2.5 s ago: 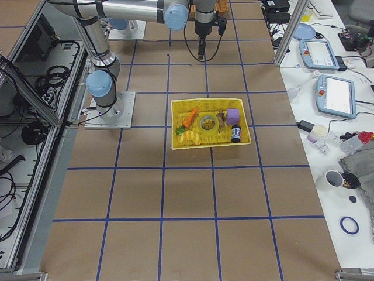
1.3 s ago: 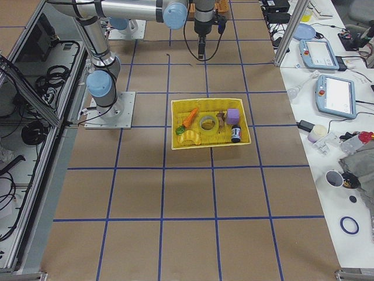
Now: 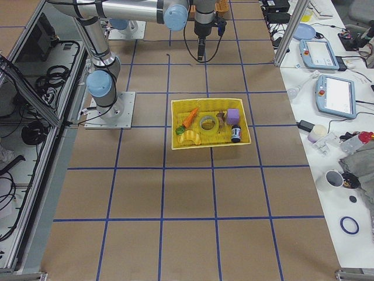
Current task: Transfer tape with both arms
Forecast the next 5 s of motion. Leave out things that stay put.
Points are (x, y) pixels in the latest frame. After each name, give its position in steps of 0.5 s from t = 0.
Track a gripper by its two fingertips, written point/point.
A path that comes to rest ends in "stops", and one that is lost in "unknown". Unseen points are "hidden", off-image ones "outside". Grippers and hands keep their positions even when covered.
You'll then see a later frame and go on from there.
yellow tape roll: (208, 124) (208, 124) (208, 124) (208, 124) (208, 124) (209, 122) (211, 119) (213, 115) (212, 96) (209, 71) (193, 53)
robot's right gripper: (201, 49)/(200, 60) (209, 67)/(207, 79) (218, 92)/(216, 104) (214, 105)/(211, 118) (212, 110)/(208, 123) (212, 114)/(209, 123) (214, 117)/(214, 120) (215, 108)/(214, 111) (215, 78)/(214, 81) (205, 55)/(204, 57) (196, 47)/(195, 48)

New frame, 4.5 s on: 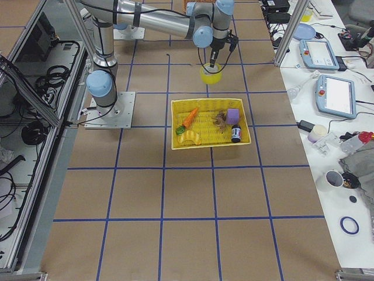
yellow tape roll: (211, 73) (194, 55) (190, 53) (189, 53) (188, 53) (188, 53) (188, 53) (188, 53) (188, 53) (188, 53) (192, 46)
robot's left gripper: outside/(204, 2) outside/(204, 2) outside/(204, 3) outside/(204, 3) outside/(204, 3) (199, 4)/(198, 10) (191, 24)/(191, 31) (189, 38)/(188, 45) (189, 41)/(189, 49) (191, 44)/(190, 51) (191, 47)/(191, 48)
robot's right gripper: (206, 56)/(205, 58) (197, 47)/(196, 49) (193, 48)/(192, 49) (193, 43)/(190, 47) (205, 44)/(199, 53) (215, 58)/(211, 69) (211, 57)/(206, 68) (207, 51)/(204, 62) stops

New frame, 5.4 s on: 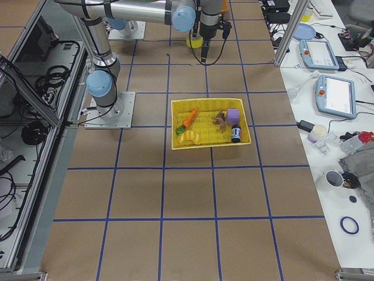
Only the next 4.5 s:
robot's left gripper: (196, 34)/(196, 35) (198, 6)/(198, 7) outside outside (204, 1)/(203, 3) outside/(208, 1) (209, 3)/(209, 8) (202, 7)/(202, 13) outside/(196, 2) outside

